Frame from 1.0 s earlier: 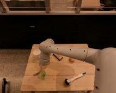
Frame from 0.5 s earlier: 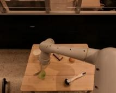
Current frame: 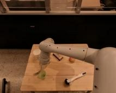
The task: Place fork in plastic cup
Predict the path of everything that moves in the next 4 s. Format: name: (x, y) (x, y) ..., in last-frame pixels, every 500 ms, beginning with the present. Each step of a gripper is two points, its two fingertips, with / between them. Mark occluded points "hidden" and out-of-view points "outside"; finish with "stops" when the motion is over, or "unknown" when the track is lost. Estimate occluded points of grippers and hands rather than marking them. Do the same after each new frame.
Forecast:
metal fork: (41, 69) (41, 69) (40, 71) (40, 72) (39, 74) (39, 74) (40, 74) (41, 74) (41, 75)
robot's right gripper: (42, 71)/(39, 68) (42, 70)/(40, 69) (41, 70)/(40, 70) (40, 72)/(39, 72) (39, 73)/(38, 73) (39, 74)/(38, 73) (40, 75)/(38, 74) (44, 77)/(34, 72) (45, 77)/(34, 71)

